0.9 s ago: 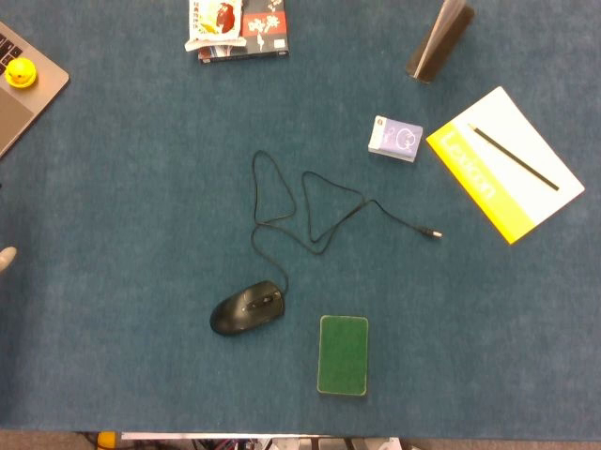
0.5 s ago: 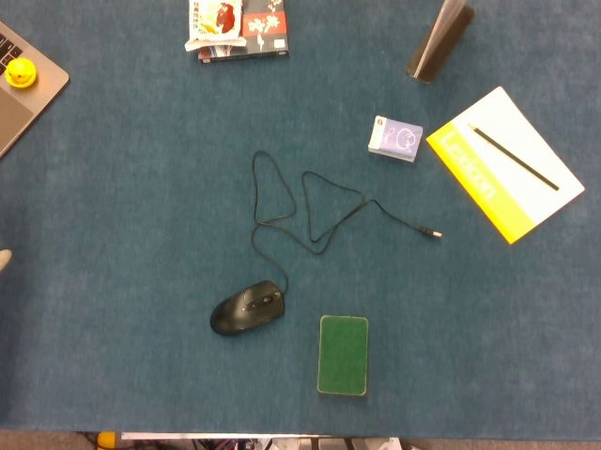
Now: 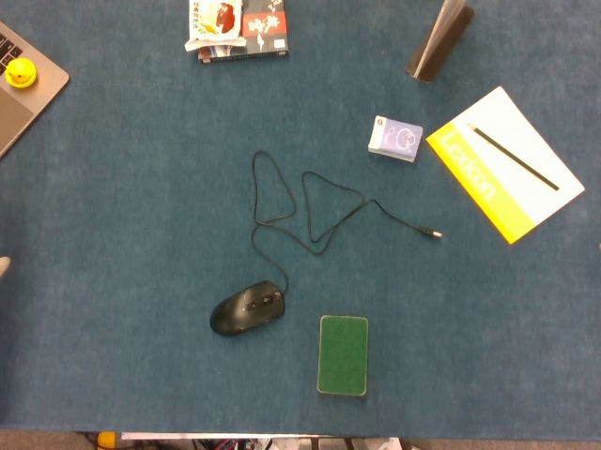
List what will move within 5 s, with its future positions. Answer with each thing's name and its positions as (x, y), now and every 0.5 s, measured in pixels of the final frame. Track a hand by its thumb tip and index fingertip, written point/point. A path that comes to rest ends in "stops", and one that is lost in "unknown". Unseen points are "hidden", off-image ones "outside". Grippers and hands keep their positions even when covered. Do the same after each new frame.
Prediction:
USB plug of black mouse cable: (429, 232) (429, 232) (429, 232) (429, 232) (429, 232) (429, 232) (429, 232) (429, 232) (429, 232) (428, 232) (431, 218)
right robot hand: outside (516, 228)/(516, 175) (470, 236)/(463, 185) (459, 245)/(452, 197) (446, 252)/(444, 215) (443, 246)/(444, 215) (438, 240)/(440, 217) (432, 243)/(434, 224) (434, 241)/(436, 224) (434, 237)/(435, 228) (437, 224)/(439, 216)

